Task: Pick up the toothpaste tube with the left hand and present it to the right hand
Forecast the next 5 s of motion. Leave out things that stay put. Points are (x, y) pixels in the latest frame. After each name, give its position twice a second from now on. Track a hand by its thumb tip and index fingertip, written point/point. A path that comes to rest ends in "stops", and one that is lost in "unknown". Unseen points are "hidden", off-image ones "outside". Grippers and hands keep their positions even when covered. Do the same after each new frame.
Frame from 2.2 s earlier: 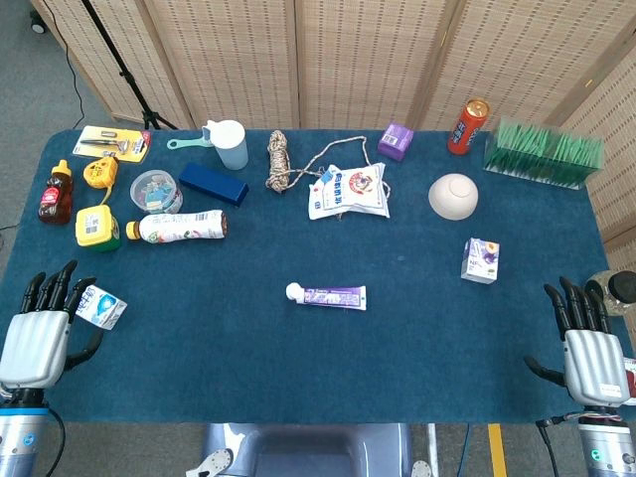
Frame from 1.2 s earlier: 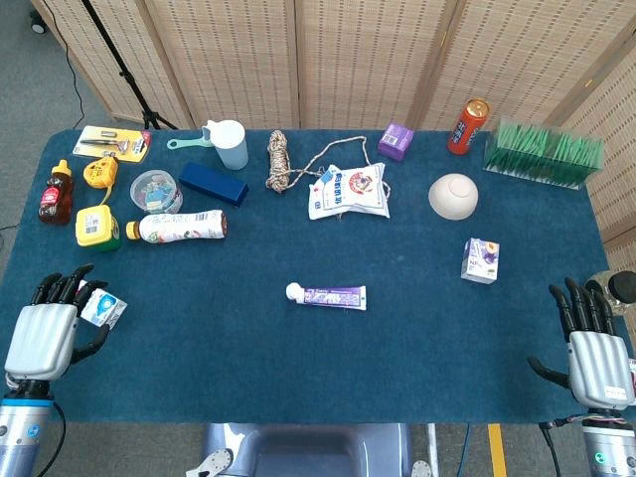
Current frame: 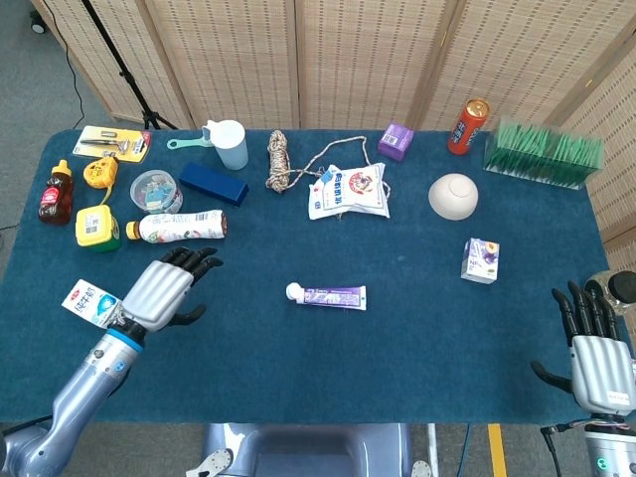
purple toothpaste tube: (327, 296) (327, 296) (327, 296) (327, 296) (325, 296) (316, 294) (279, 299) (253, 309) (248, 317) (250, 315) (261, 308)
left robot hand: (205, 306)/(223, 263) (264, 303)/(287, 264) (292, 315)/(316, 278) (307, 314)/(324, 285) (303, 310)/(316, 286) (292, 305)/(302, 282) (255, 308)/(264, 287) (224, 322)/(241, 291) (215, 335)/(244, 288) (222, 330)/(253, 281) (242, 310)/(271, 261)
right robot hand: (532, 363)/(554, 289) (534, 365)/(556, 291) (543, 367)/(567, 294) (550, 370)/(578, 298) (553, 372)/(582, 299) (553, 372)/(582, 299) (547, 369)/(573, 296) (545, 367)/(571, 295) (549, 369)/(577, 297) (553, 372)/(583, 299) (557, 374)/(590, 301)

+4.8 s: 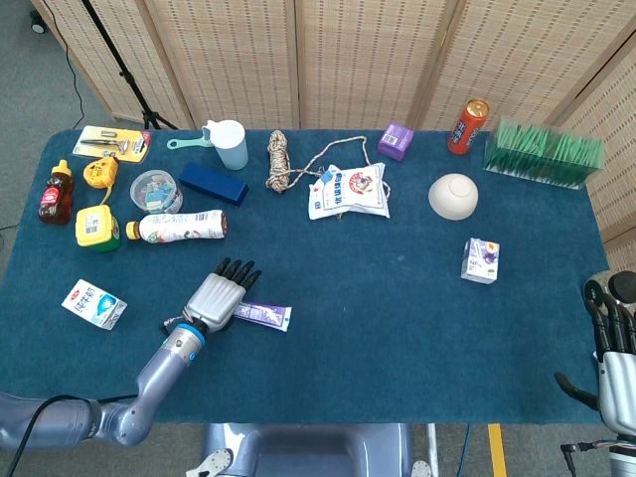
purple toothpaste tube: (252, 312) (274, 302) (292, 303) (292, 303) (292, 303) (292, 303) (292, 303) (292, 302) (286, 296) (279, 287) (279, 287)
left robot hand: (231, 322)/(260, 271) (259, 291)/(286, 246) (296, 289)/(321, 247) (294, 321)/(312, 295) (301, 340)/(317, 320) (300, 334)/(333, 297) (295, 334)/(333, 283) (290, 328)/(323, 272) (274, 315)/(302, 255) (261, 297)/(283, 236) (265, 309)/(285, 253)

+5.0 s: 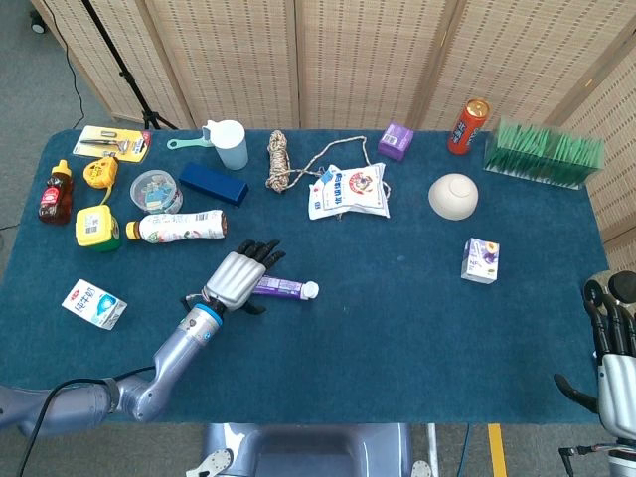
purple toothpaste tube: (279, 287) (279, 287) (281, 286) (282, 285) (283, 284) (283, 285) (282, 291) (281, 289) (269, 281) (276, 278) (299, 279)
left robot hand: (265, 309)/(285, 253) (275, 304)/(291, 267) (283, 299)/(296, 273) (287, 297)/(298, 274) (289, 297)/(300, 275) (289, 297)/(300, 275) (291, 301)/(299, 282) (287, 298)/(295, 280) (275, 289)/(284, 273) (278, 288)/(290, 272) (300, 287)/(313, 273)
right robot hand: (555, 375)/(586, 302) (559, 376)/(592, 304) (563, 377)/(596, 306) (566, 379)/(600, 307) (568, 380)/(602, 308) (568, 381)/(603, 308) (568, 380)/(602, 307) (560, 378)/(592, 305) (525, 366)/(544, 290) (467, 353)/(464, 290) (425, 351)/(416, 298)

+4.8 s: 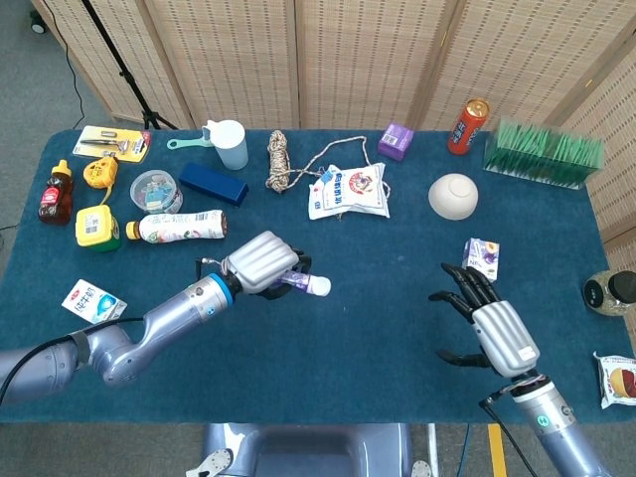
purple toothpaste tube: (290, 277) (313, 281) (330, 282) (339, 281) (341, 283) (339, 281) (337, 280) (335, 276) stops
left robot hand: (291, 286)/(304, 272) (313, 289)/(326, 275) (330, 289)/(343, 275) (339, 288)/(352, 275) (343, 290)/(355, 277) (340, 288)/(352, 275) (337, 287)/(349, 274) (336, 284)/(348, 271) stops
right robot hand: (437, 352)/(429, 298) (406, 351)/(395, 298) (384, 349)/(371, 301) (375, 347)/(363, 304) (372, 344)/(360, 297) (376, 341)/(363, 294) (377, 340)/(365, 294) (378, 340)/(366, 294) (377, 340)/(365, 295) (376, 337)/(370, 303) (379, 335)/(370, 292)

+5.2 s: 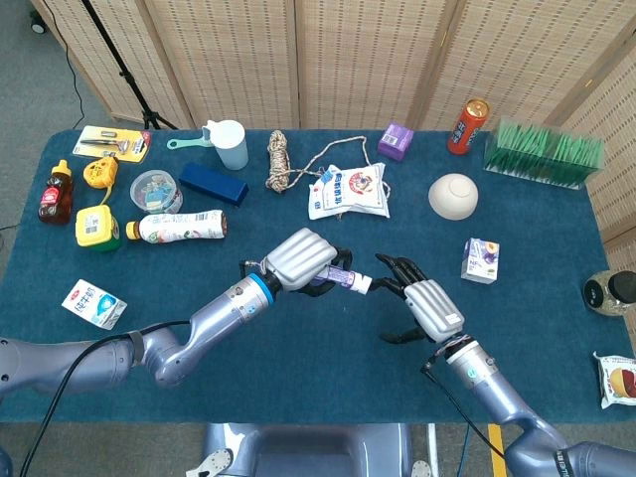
purple toothpaste tube: (333, 273) (324, 267) (327, 265) (330, 268) (335, 269) (343, 270) (352, 273) (360, 276) (367, 276) (376, 276) (387, 279)
left robot hand: (334, 282)/(346, 268) (325, 276)/(337, 261) (328, 274)/(339, 259) (330, 277)/(341, 262) (335, 277)/(346, 262) (343, 279)/(353, 264) (352, 282)/(362, 265) (360, 284)/(371, 268) (368, 285)/(378, 268) (377, 285)/(387, 268) (389, 288)/(397, 271)
right robot hand: (381, 335)/(370, 288) (396, 329)/(394, 254) (391, 326)/(399, 249) (403, 304)/(419, 243) (422, 284)/(433, 234) (450, 268)/(443, 219) (467, 256)/(443, 214) (460, 255)/(439, 214) (462, 251)/(441, 210) (460, 249)/(441, 210) (458, 246)/(438, 211)

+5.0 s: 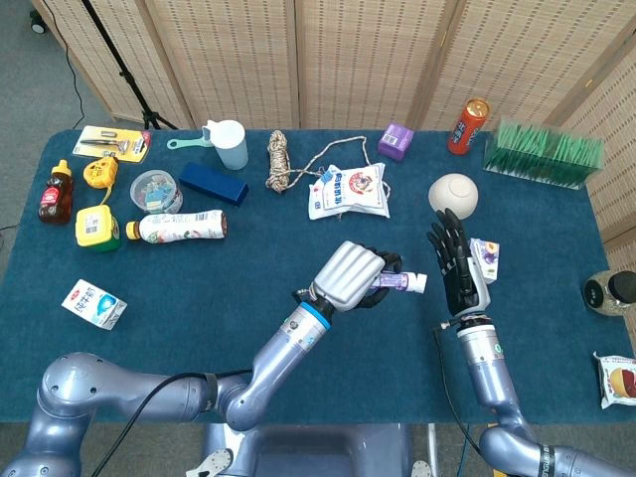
purple toothpaste tube: (387, 279) (391, 279) (396, 281) (399, 282) (397, 282) stops
left robot hand: (389, 288)/(397, 271) (393, 288)/(401, 271) (399, 290)/(406, 273) (401, 291)/(409, 274) (400, 290)/(407, 273) stops

